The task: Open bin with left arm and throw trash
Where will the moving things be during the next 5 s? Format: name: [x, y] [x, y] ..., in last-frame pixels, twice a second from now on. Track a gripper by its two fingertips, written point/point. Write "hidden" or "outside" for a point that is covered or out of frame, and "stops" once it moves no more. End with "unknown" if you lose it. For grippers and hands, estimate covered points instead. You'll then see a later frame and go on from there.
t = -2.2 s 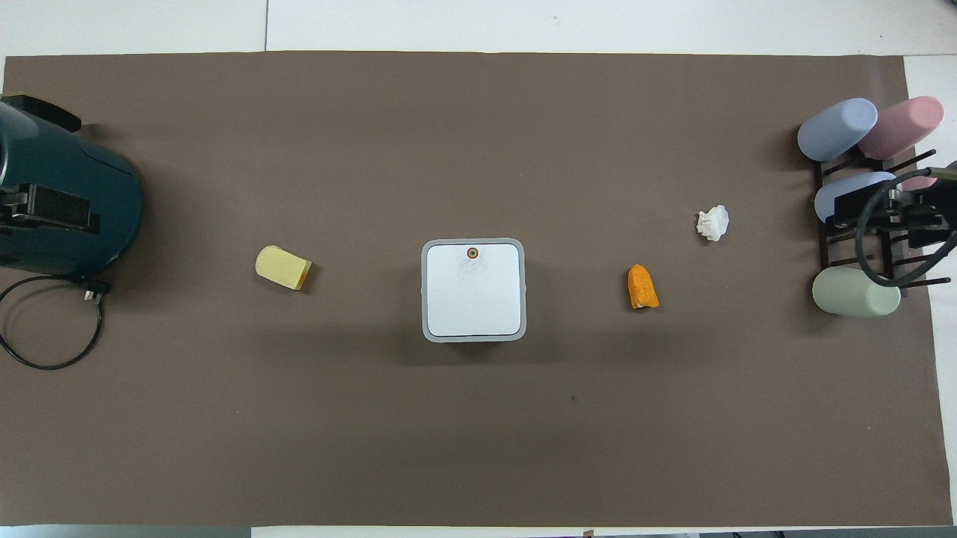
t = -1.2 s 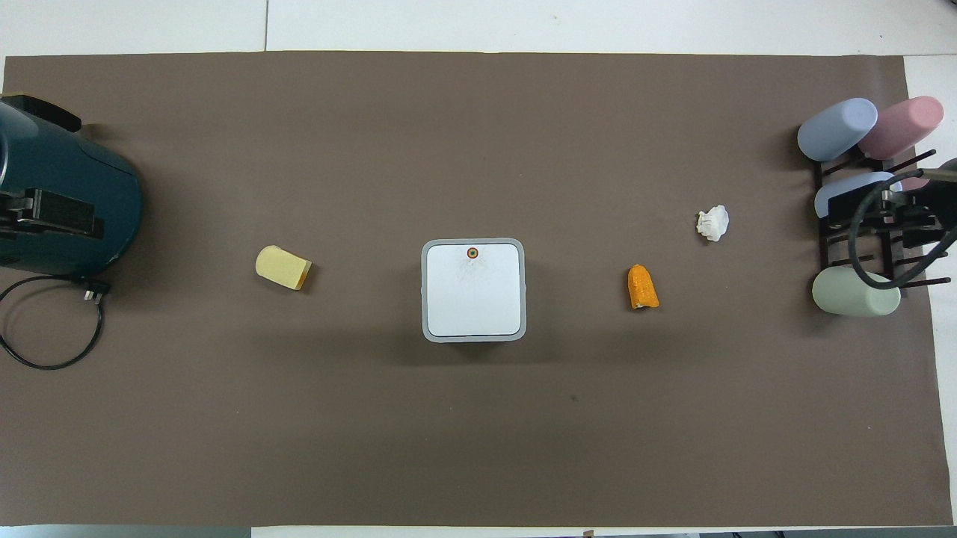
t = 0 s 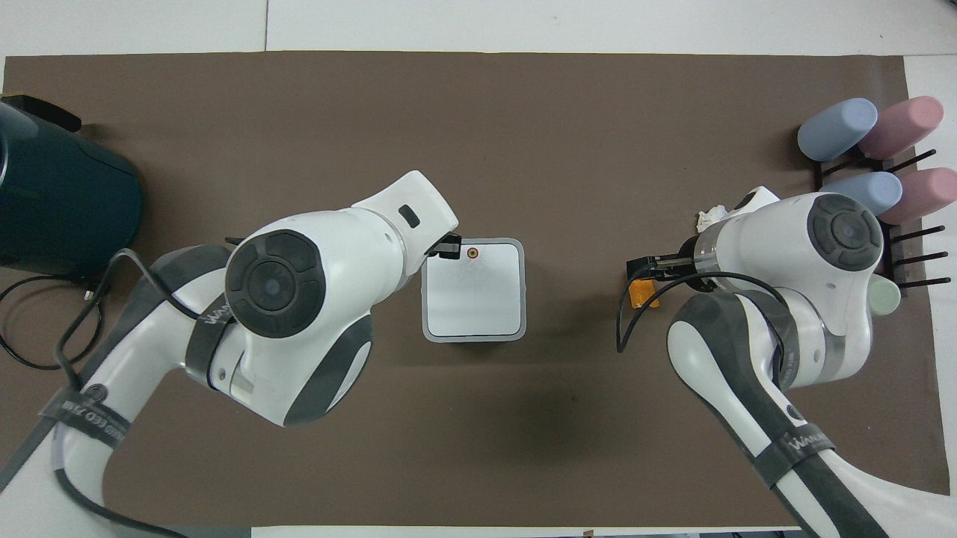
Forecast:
white bin lid: [473, 290] [473, 290] [473, 290] [473, 294] [473, 323] stops
orange peel piece: [641, 287] [641, 287] [641, 287] [643, 285] [644, 237] [542, 252] [474, 273] [482, 276] [489, 272] stops
pale yellow wedge: hidden [283, 267] [283, 267] [283, 267] [283, 267] [283, 267] [283, 267] [283, 267] [283, 267] [285, 269] [300, 249]
left gripper: [459, 242]/[458, 256] [501, 255]/[498, 267] [499, 268]/[496, 280] [474, 286]/[471, 300] [319, 266]/[318, 284] [219, 231]/[217, 247] [179, 202]/[177, 216] [237, 205]/[236, 221] [298, 238]/[295, 256] [308, 256]/[301, 276] [323, 235]/[318, 253]
right gripper: [630, 265]/[636, 281] [628, 276]/[636, 298] [630, 278]/[637, 298] [632, 277]/[638, 296] [630, 227]/[635, 246] [527, 239]/[534, 259] [456, 258]/[466, 279] [485, 238]/[492, 259] [579, 191]/[582, 207] [654, 178]/[658, 195] [684, 191]/[690, 209]

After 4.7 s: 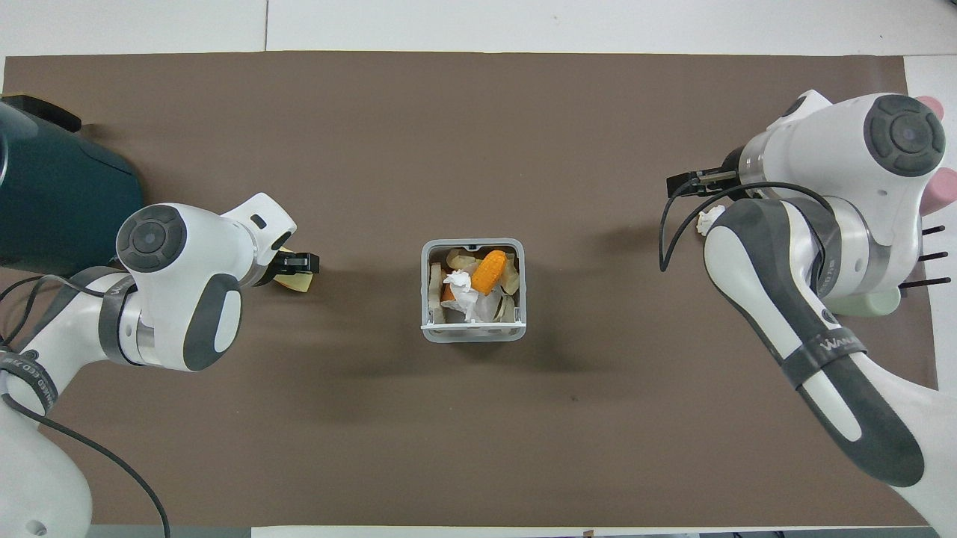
orange peel piece: [489, 272] [489, 272] [489, 272] hidden [498, 299] stops
pale yellow wedge: [287, 271] [317, 235] [436, 265] [475, 289] [474, 296] stops
crumpled white paper: [713, 223] [713, 223] [713, 221] [714, 218] [723, 203] [723, 197] [593, 213] [483, 247] [470, 264] [479, 266] [480, 266]
left gripper: [309, 259]/[301, 278] [341, 219]/[338, 236] [460, 247]/[457, 265] [503, 262]/[500, 281] [489, 254]/[487, 274] [411, 234]/[411, 253] [234, 213]/[233, 229] [140, 212]/[139, 227] [123, 219]/[122, 234] stops
right gripper: [668, 181]/[673, 197] [696, 200]/[703, 219] [701, 213]/[709, 230] [705, 214]/[711, 230] [714, 201]/[720, 215] [713, 194]/[719, 209] [582, 205]/[588, 220] [473, 236]/[479, 254] [459, 256]/[467, 272] [457, 252]/[467, 271] [503, 220]/[507, 239]

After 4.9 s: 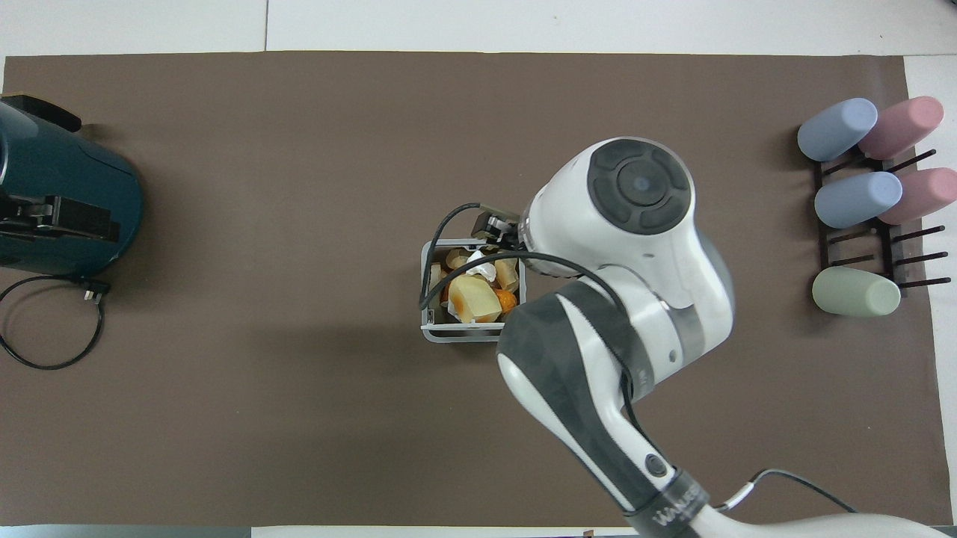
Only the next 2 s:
right gripper: [483, 226]/[487, 245] [634, 181]/[638, 202] [753, 214]/[755, 240] [754, 241]/[756, 266] [778, 229]/[779, 253]

